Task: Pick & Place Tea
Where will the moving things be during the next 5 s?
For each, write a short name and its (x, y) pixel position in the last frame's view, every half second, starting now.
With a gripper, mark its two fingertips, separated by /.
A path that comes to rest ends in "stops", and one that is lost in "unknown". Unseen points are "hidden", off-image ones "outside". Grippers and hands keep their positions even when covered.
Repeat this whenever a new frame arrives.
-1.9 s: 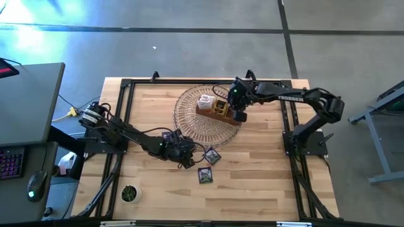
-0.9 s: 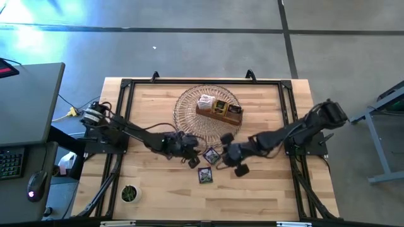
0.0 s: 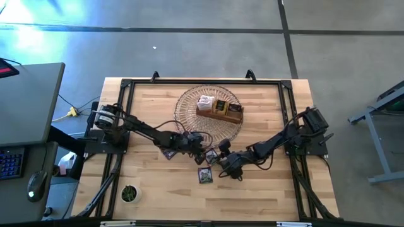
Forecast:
purple tea packet: (211, 156) (211, 158) (212, 162) (212, 162) (211, 159) (211, 158) (217, 153) (228, 133) (232, 117) stops
robot's right gripper: (218, 162)/(216, 157) (214, 159)/(213, 155) (215, 166)/(213, 163) (216, 172)/(214, 166) (215, 164)/(214, 161) (215, 159)/(214, 159) (219, 161)/(219, 161) (227, 135)/(227, 135) (232, 120)/(232, 120) (235, 116)/(235, 116) (235, 111)/(236, 110)

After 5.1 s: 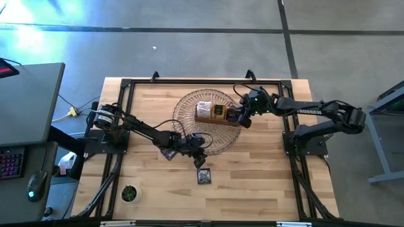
purple tea packet: (232, 115) (234, 112) (236, 106) (237, 103) (238, 103) (237, 103) (234, 102) (230, 102) (228, 99) (226, 96) (226, 101)
robot's right gripper: (235, 111)/(236, 110) (232, 113)/(232, 112) (241, 98)/(244, 93) (240, 103)/(244, 100) (243, 104)/(247, 102) (241, 104)/(245, 102) (238, 103)/(241, 103) (233, 102)/(236, 101) (230, 99)/(230, 99) (230, 95)/(230, 95) (232, 110)/(232, 110)

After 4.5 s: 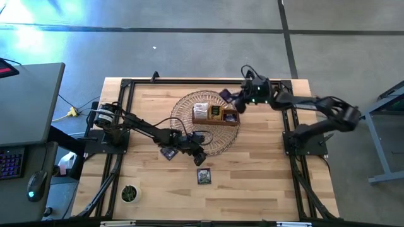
purple tea packet: (226, 96) (226, 101) (227, 106) (227, 110) (227, 110) (226, 112) (227, 115) stops
robot's right gripper: (230, 95)/(230, 95) (232, 110)/(232, 110) (231, 111)/(231, 111) (230, 112)/(232, 111) (231, 115)/(234, 111) (225, 105)/(228, 99) (221, 107)/(221, 101) (224, 107)/(224, 103) (228, 112)/(228, 108) (230, 99)/(230, 94) (236, 106)/(236, 101)

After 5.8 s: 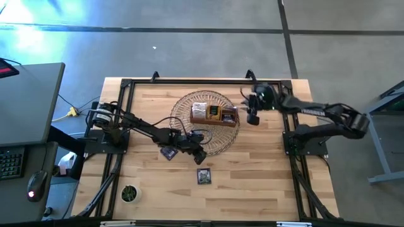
purple tea packet: (228, 117) (228, 117) (227, 117) (225, 116) (230, 96) (229, 112) (228, 128) (227, 140) (227, 141) (227, 140) (229, 136)
robot's left gripper: (204, 150)/(207, 154) (208, 149)/(210, 154) (207, 149)/(210, 154) (205, 150)/(208, 154) (205, 150)/(208, 154) (206, 157)/(208, 162) (222, 144)/(223, 149) (229, 135)/(230, 140) (230, 136)/(230, 142) (232, 135)/(232, 140) (232, 134)/(232, 137)
robot's right gripper: (241, 108)/(241, 104) (241, 112)/(242, 108) (235, 109)/(236, 105) (230, 106)/(230, 105) (230, 98)/(231, 97) (230, 127)/(230, 127) (234, 136)/(234, 135) (235, 141)/(235, 140) (234, 141)/(234, 140) (234, 140)/(234, 140) (234, 138)/(234, 137)

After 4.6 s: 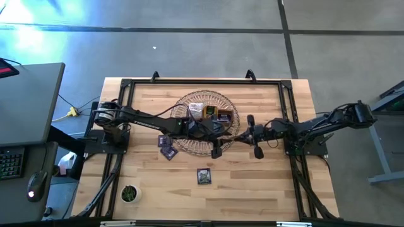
purple tea packet: (227, 140) (230, 135) (232, 128) (226, 116) (226, 116) (225, 116) (225, 116) stops
robot's left gripper: (232, 135)/(232, 140) (232, 134)/(232, 135) (227, 126)/(227, 126) (219, 114)/(219, 114) (219, 114)/(219, 114) (219, 115)/(219, 115) (221, 114)/(221, 115) (221, 114)/(222, 119) (220, 117)/(221, 122) (197, 110)/(198, 111) (180, 99)/(180, 99)
robot's right gripper: (234, 140)/(234, 139) (234, 138)/(234, 137) (235, 137)/(236, 134) (236, 136)/(236, 131) (235, 135)/(236, 131) (235, 135)/(236, 131) (235, 135)/(236, 131) (235, 135)/(236, 131) (236, 132)/(236, 128) (221, 134)/(221, 134) (218, 123)/(218, 123)

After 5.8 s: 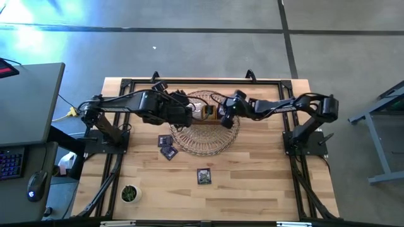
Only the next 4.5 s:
purple tea packet: (165, 141) hidden hidden hidden hidden hidden (165, 141) (165, 144) (167, 151) (174, 154)
purple tea packet: (169, 152) (169, 152) (169, 152) (169, 152) (169, 152) (169, 152) (169, 152) (169, 154) (170, 158) (171, 161)
robot's left gripper: (178, 97)/(178, 97) (178, 100)/(178, 101) (160, 118)/(160, 118) (174, 150)/(174, 150) (179, 163)/(180, 164) (164, 142)/(165, 144) (165, 136)/(165, 142) (165, 136)/(166, 146) (166, 146)/(167, 148) (180, 149)/(180, 149)
robot's right gripper: (223, 108)/(223, 108) (224, 107)/(224, 107) (223, 139)/(223, 138) (213, 151)/(213, 151) (211, 166)/(210, 161) (207, 157)/(207, 150) (205, 151)/(204, 145) (206, 152)/(205, 146) (206, 152)/(205, 146) (206, 156)/(204, 151)

